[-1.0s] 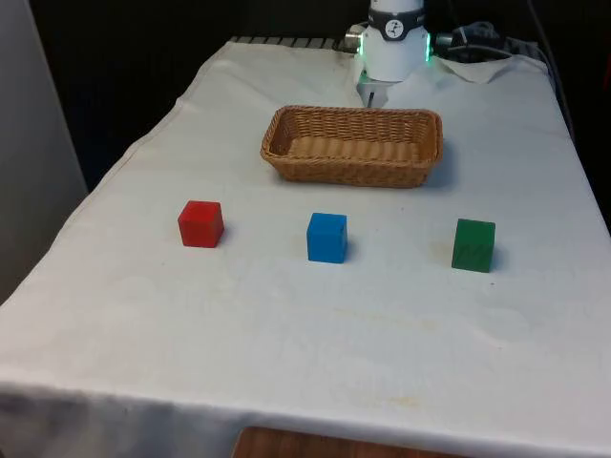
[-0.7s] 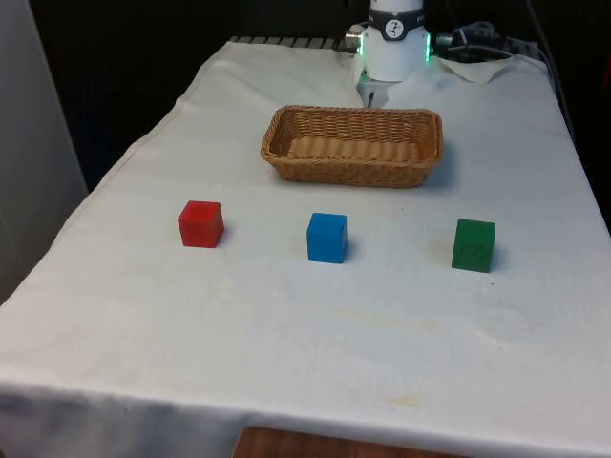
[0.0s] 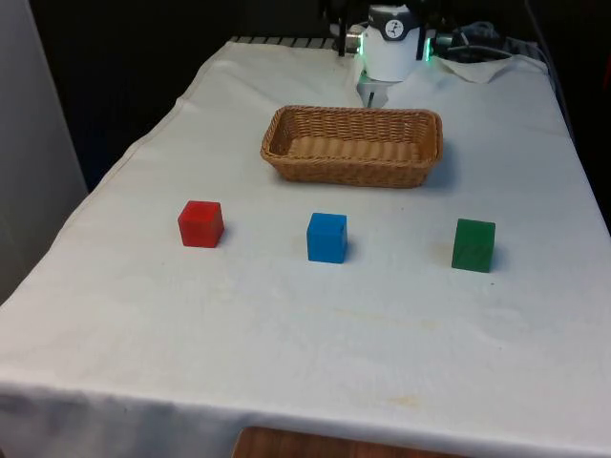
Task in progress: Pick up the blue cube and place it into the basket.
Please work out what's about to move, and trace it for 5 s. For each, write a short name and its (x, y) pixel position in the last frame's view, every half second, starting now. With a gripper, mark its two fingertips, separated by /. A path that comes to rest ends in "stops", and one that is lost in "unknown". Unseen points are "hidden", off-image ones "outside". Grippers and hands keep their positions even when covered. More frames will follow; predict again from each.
blue cube: (327, 238) (327, 238) (327, 238) (327, 238) (327, 238) (327, 238) (327, 238) (327, 238) (327, 238) (327, 208) (330, 168)
black two-finger gripper: (341, 55)/(419, 60) (324, 88)/(400, 96) (299, 126)/(372, 135) (289, 153)/(361, 162) (280, 179)/(350, 189) (289, 207)/(358, 216) (294, 231)/(361, 239) (299, 236)/(354, 242) (306, 239)/(347, 245) (305, 209)/(347, 215) (309, 169)/(350, 174)

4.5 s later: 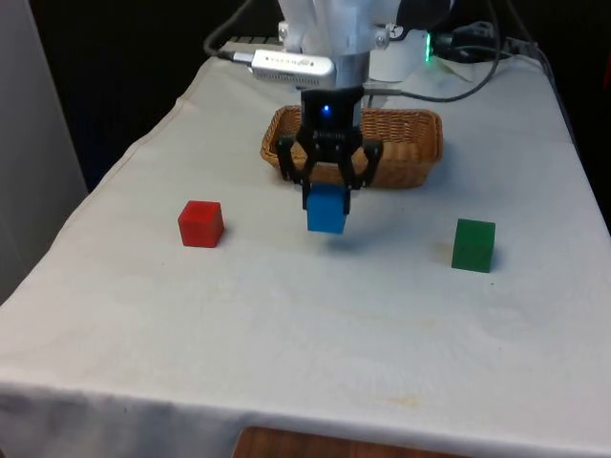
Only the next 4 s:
blue cube: (327, 208) (330, 168) (333, 128) (339, 104) (345, 98) (348, 107) (349, 122) (343, 137) (342, 140)
black two-finger gripper: (305, 209)/(347, 215) (309, 169)/(350, 174) (312, 129)/(354, 133) (318, 105)/(358, 108) (325, 99)/(363, 101) (330, 109)/(366, 111) (331, 124)/(366, 126) (323, 137)/(360, 139) (317, 135)/(366, 138)

